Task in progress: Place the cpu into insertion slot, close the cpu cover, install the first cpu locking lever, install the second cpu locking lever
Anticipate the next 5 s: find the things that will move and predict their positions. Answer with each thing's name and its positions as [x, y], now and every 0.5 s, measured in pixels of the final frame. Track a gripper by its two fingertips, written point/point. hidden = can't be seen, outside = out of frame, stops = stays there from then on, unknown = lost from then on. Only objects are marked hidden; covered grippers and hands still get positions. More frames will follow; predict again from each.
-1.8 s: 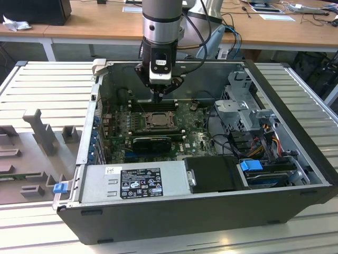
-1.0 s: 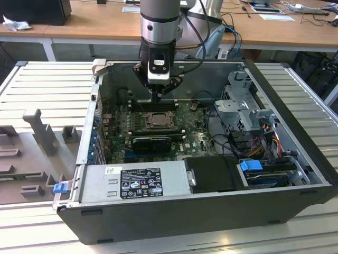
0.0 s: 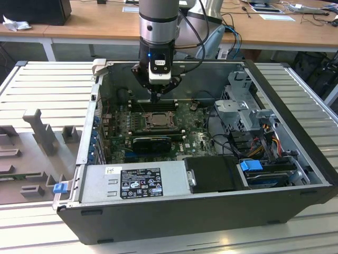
gripper: [155, 102]/[155, 102] [154, 103]/[154, 103] [151, 103]/[150, 103] [150, 104]/[150, 104] [148, 104]/[148, 104] [144, 104]/[144, 104] [140, 104]/[140, 104] [137, 105]/[137, 105] [137, 105]/[136, 105] [133, 105]/[133, 105] [131, 103]/[131, 103]

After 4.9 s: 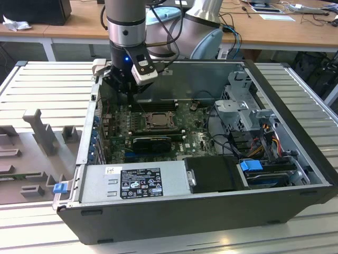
gripper: [131, 104]/[131, 104] [131, 103]/[131, 103] [131, 103]/[130, 103] [131, 103]/[130, 103] [131, 103]/[130, 103] [131, 103]/[130, 103] [131, 103]/[130, 103] [131, 102]/[130, 102] [131, 101]/[131, 101] [134, 101]/[134, 101] [137, 101]/[137, 101]

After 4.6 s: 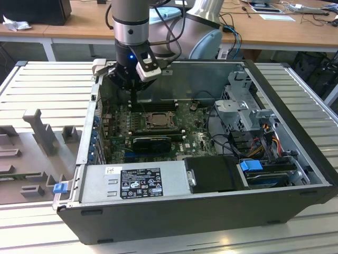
metal cpu locking lever: [142, 105] [143, 105] [144, 104] [145, 104] [146, 104] [153, 106] [156, 108] stops
gripper: [135, 101]/[135, 101] [138, 101]/[138, 101] [140, 101]/[140, 101] [140, 101]/[140, 101] [144, 101]/[143, 101] [145, 101]/[144, 101] [145, 101]/[145, 101] [146, 101]/[146, 101] [147, 101]/[147, 101] [151, 102]/[151, 102] [151, 102]/[151, 102]

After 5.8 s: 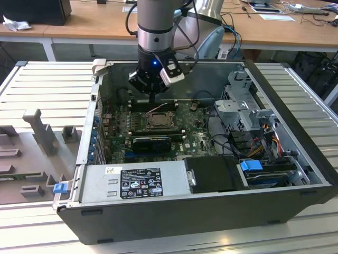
gripper: [152, 103]/[152, 103] [153, 103]/[152, 103] [153, 103]/[153, 103] [153, 103]/[153, 103] [156, 104]/[156, 104] [156, 105]/[156, 105] [157, 105]/[156, 105] [158, 104]/[158, 104] [160, 105]/[160, 105] [163, 106]/[163, 106] [163, 108]/[163, 108]

